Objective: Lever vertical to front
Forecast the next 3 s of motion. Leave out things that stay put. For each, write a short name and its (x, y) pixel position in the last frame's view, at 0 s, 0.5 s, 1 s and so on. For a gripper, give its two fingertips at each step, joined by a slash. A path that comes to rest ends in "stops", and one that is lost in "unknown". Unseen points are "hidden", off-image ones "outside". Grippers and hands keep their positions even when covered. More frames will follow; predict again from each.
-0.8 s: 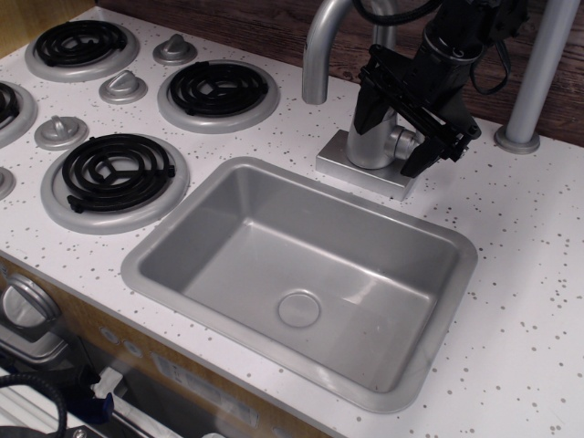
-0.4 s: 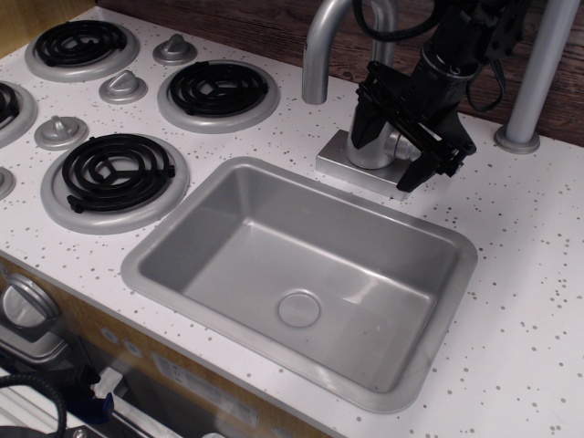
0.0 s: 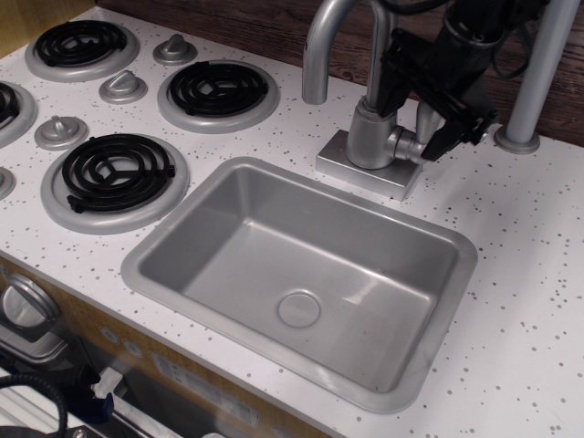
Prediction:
silver faucet lever: (426, 125) (425, 126) (420, 133) (414, 144) (406, 162) (405, 169) (405, 169)
black robot gripper: (382, 116)/(426, 159) (398, 105)/(439, 146) (398, 117)/(429, 148) (395, 136)/(418, 158) (378, 170)/(408, 191) (364, 179)/(409, 204) (361, 168)/(420, 200)

